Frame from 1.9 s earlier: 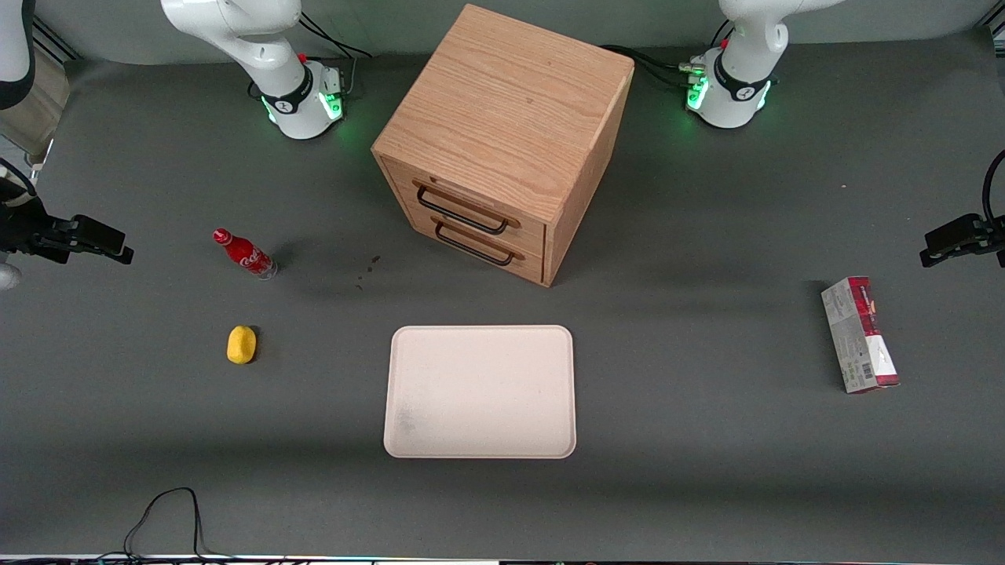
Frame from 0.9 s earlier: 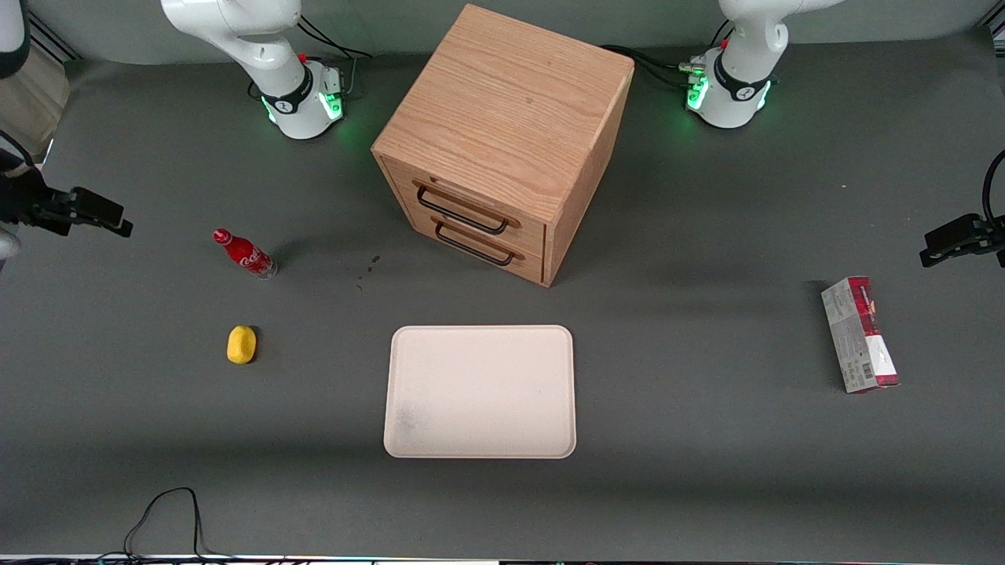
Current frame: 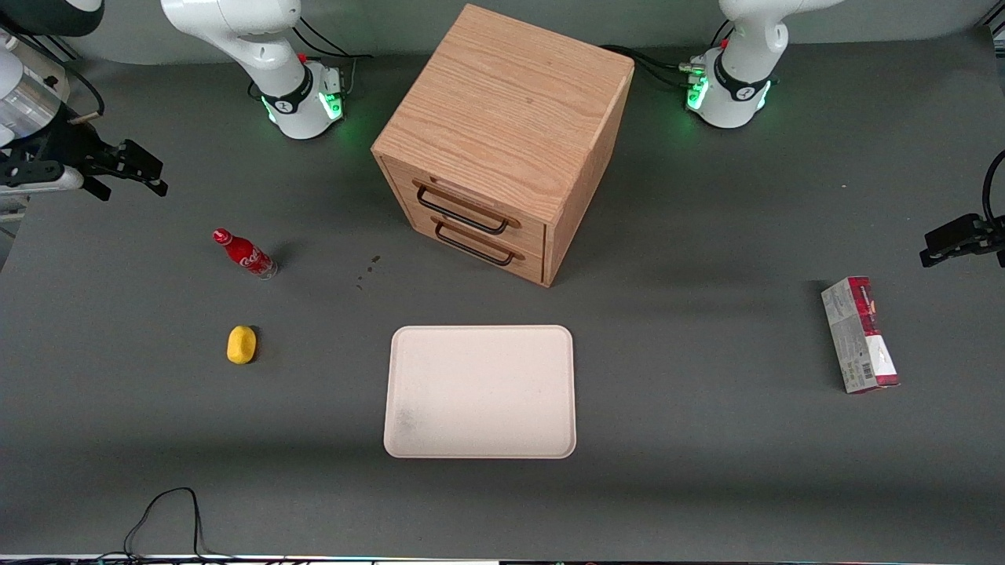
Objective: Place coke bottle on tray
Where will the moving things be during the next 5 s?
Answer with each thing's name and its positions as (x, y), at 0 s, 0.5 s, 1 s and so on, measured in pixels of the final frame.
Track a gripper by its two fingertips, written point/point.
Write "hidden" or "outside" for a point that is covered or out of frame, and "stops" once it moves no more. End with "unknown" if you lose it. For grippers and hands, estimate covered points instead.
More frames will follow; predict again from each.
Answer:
red coke bottle: (247, 254) (247, 254) (247, 254) (247, 254) (247, 254) (248, 254) (230, 255) (160, 235) (173, 273) (205, 324) (284, 353)
gripper: (112, 198)/(165, 193) (152, 217)/(200, 213) (189, 235)/(232, 231) (205, 242)/(246, 239) (208, 240)/(248, 238) (224, 242)/(239, 241) (212, 244)/(226, 243) (123, 218)/(141, 217) (56, 193)/(77, 191) (116, 289)/(139, 283) (254, 343)/(275, 335)

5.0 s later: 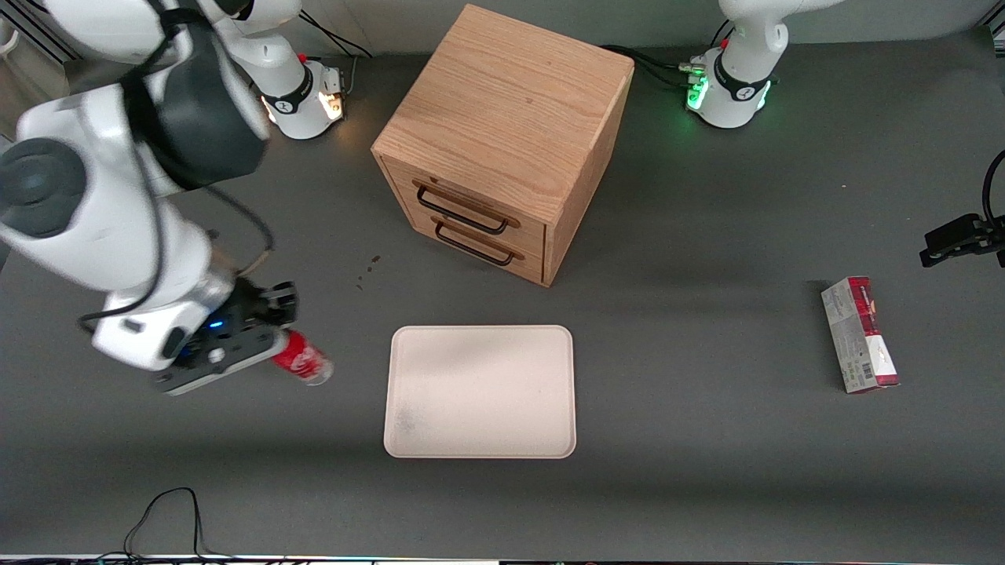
red coke bottle: (294, 353) (353, 359) (387, 400) (401, 418) stops
gripper: (265, 341)/(286, 332) (327, 343)/(347, 335) (363, 386)/(380, 379) (382, 409)/(397, 401) (385, 409)/(401, 402) (354, 407)/(400, 387) (271, 348)/(329, 330) (170, 296)/(234, 286) (79, 280)/(140, 277) (66, 268)/(127, 267) (73, 258)/(133, 256)

